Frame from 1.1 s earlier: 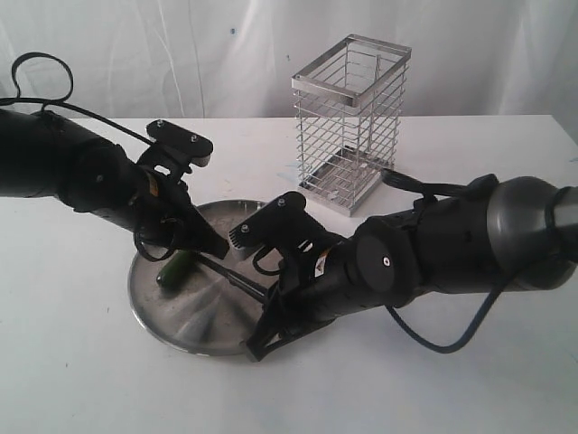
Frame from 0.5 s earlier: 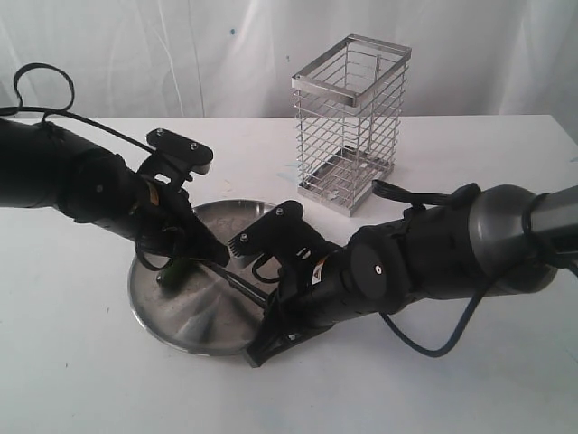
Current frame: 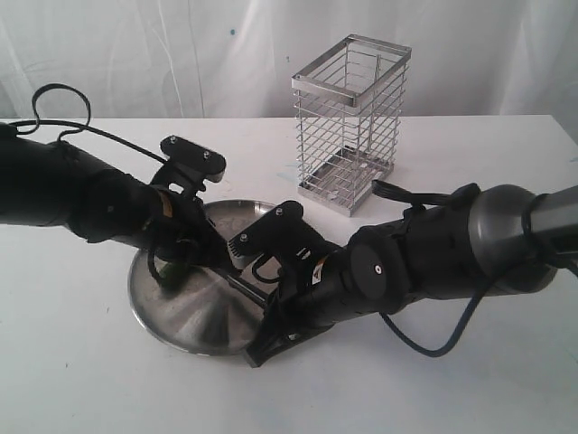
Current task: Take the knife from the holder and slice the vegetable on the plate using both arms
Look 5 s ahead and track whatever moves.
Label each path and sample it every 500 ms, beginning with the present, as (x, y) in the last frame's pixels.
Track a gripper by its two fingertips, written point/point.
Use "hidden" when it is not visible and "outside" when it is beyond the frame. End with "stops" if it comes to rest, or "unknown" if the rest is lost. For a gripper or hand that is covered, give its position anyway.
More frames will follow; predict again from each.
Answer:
black knife: (249, 289) (249, 289) (249, 289) (249, 289) (249, 288) (249, 283) (251, 277) stops
robot's left gripper: (215, 246)/(218, 247) (218, 257)/(221, 258) (208, 237)/(211, 239) (200, 236)/(212, 241) (207, 260)/(218, 265) (199, 206)/(212, 211) (174, 185)/(190, 192) (128, 174)/(147, 180) (9, 199)/(13, 200) outside outside
robot's right gripper: (267, 322)/(279, 310) (268, 325)/(280, 313) (268, 324)/(280, 312) (268, 324)/(280, 312) (268, 325)/(280, 313) (267, 320)/(279, 309) (275, 313)/(287, 302) (263, 300)/(289, 280) (293, 228)/(307, 221) (388, 267)/(388, 267) (432, 281)/(432, 281)

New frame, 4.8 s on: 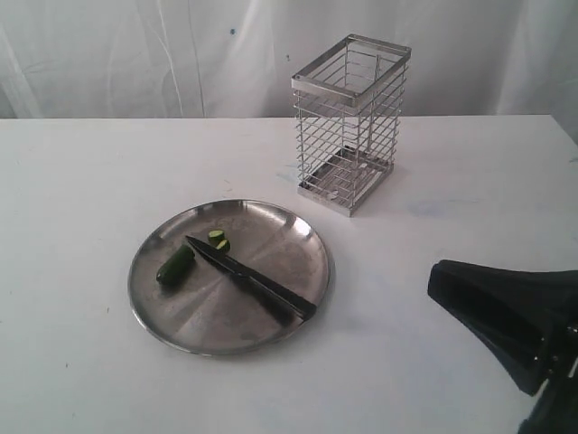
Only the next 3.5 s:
robot's left gripper: outside outside outside outside outside outside outside/(3, 388) outside/(3, 389)
robot's right gripper: (427, 284)/(428, 284) (524, 324)/(524, 324) (534, 347)/(534, 347) stops

